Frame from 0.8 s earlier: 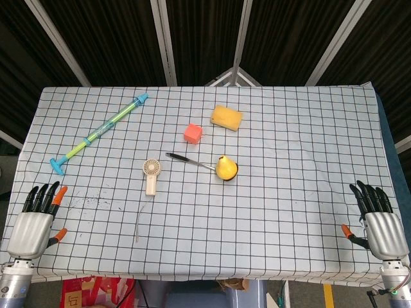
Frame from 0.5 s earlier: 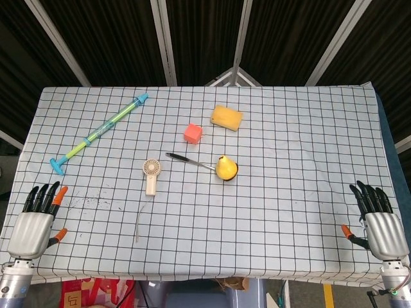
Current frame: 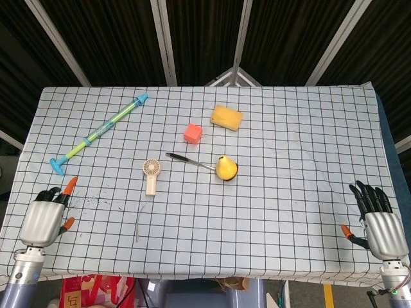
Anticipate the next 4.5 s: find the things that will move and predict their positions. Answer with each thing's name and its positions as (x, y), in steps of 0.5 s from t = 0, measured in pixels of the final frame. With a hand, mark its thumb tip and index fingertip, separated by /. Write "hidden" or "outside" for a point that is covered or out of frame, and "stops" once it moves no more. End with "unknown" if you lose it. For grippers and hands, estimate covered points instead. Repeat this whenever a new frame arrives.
left robot hand: (73, 218)/(76, 178) (106, 208)/(112, 175) (136, 199)/(145, 173) (138, 199)/(147, 175) (139, 200)/(149, 176) (140, 200)/(150, 177) (141, 200)/(151, 177) (141, 200)/(151, 177) (141, 199)/(151, 176) (142, 194)/(150, 170)

